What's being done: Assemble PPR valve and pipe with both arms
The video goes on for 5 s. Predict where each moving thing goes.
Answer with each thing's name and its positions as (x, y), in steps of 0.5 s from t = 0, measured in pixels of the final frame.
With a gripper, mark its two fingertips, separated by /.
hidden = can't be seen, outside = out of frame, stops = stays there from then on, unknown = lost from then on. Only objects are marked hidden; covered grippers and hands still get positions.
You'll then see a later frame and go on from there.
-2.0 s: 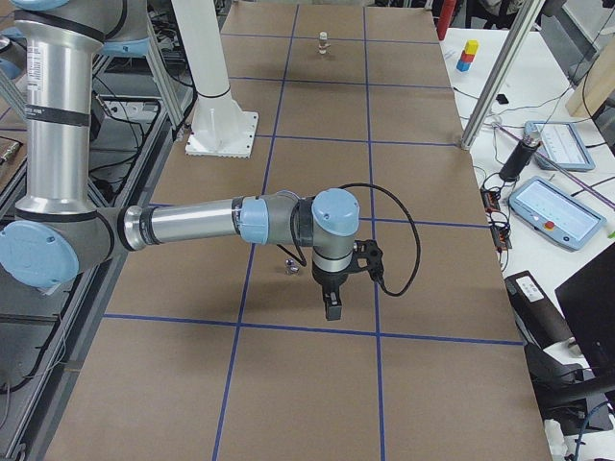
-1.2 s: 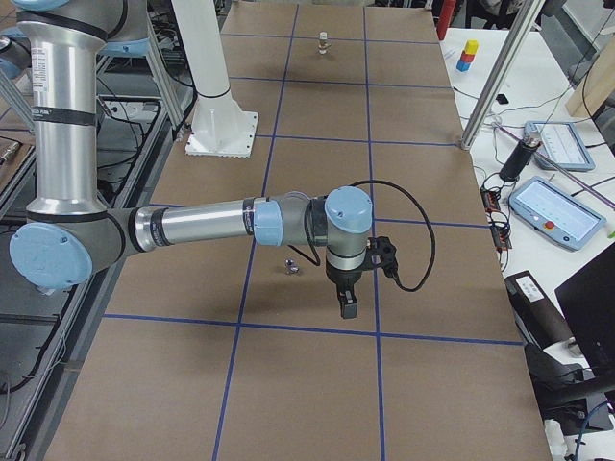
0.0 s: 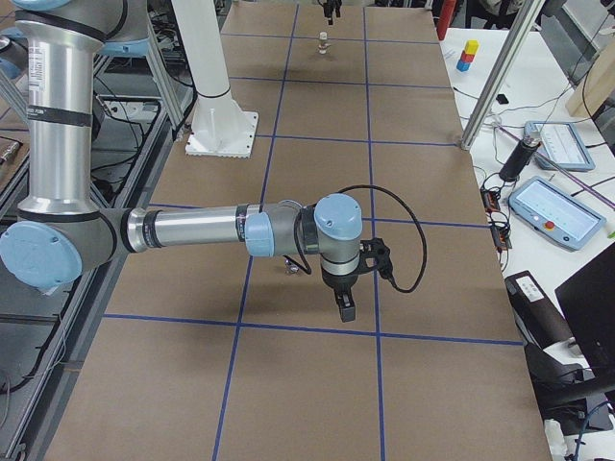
white PPR valve with handle: (324, 42) (324, 42) (324, 42) (324, 42) (324, 42) (324, 42) (331, 47) (343, 54) (342, 80) (340, 106) (340, 122)
robot's left gripper: (338, 22)/(330, 29) (331, 31)/(324, 37) (328, 35)/(321, 43) (327, 40)/(319, 47) (326, 41)/(319, 48) (324, 44)/(319, 49) (328, 47)/(324, 51) (346, 57)/(342, 61) (349, 79)/(346, 84) (341, 106)/(339, 111) (341, 123)/(339, 129)

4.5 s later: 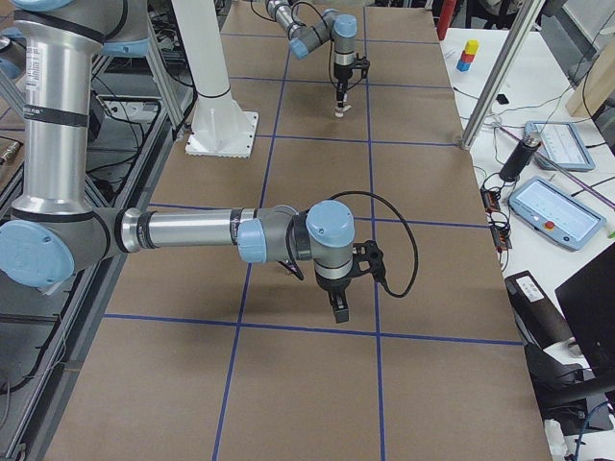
white PPR valve with handle: (340, 105) (340, 120) (339, 127) (338, 130) stops
robot's left gripper: (341, 103)/(339, 109) (341, 122)/(340, 129) (339, 126)/(337, 132) (338, 128)/(337, 134) (336, 127)/(333, 138) (342, 111)/(338, 124) (348, 60)/(341, 72) (369, 4)/(358, 15) outside outside outside
robot's right gripper: (331, 283)/(340, 316) (331, 283)/(340, 316) (332, 282)/(340, 315) (332, 281)/(340, 314) (332, 281)/(340, 314) (332, 279)/(341, 312) (333, 262)/(339, 294) (320, 238)/(323, 269) (302, 238)/(302, 267) (295, 241)/(296, 268) (296, 245)/(297, 270)

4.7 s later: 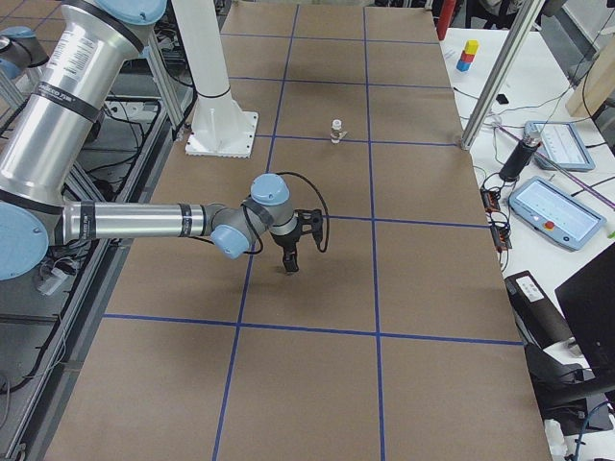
small chrome pipe fitting: (291, 267) (291, 267) (291, 267) (291, 267) (291, 267) (301, 256) (316, 228) (337, 177) (339, 153) (341, 129) (343, 113)
robot's right gripper: (296, 243)/(296, 269) (295, 248)/(295, 273) (291, 252)/(292, 275) (290, 257)/(291, 272) (290, 262)/(290, 270) (296, 256)/(297, 263) (320, 224)/(320, 230) (339, 166)/(339, 172) (346, 124)/(345, 129) (348, 104)/(346, 108) (344, 110)/(342, 113)

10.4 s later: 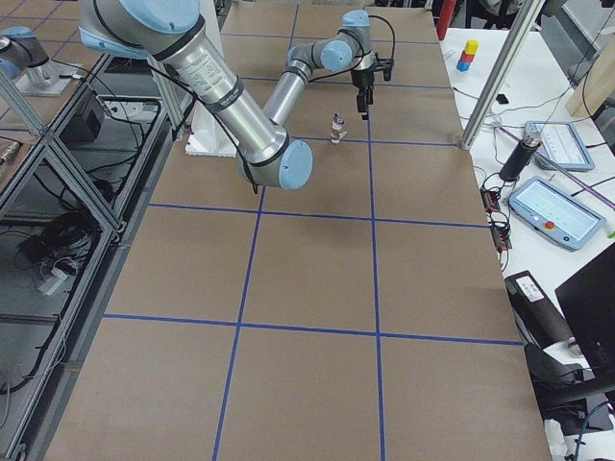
robot's right gripper: (367, 105)/(363, 119) (397, 141)/(400, 159) (402, 214)/(413, 240) (363, 278)/(370, 312) (325, 310)/(325, 346) (324, 311)/(325, 347) (340, 297)/(344, 332) (346, 285)/(349, 318) (341, 288)/(343, 321) stops

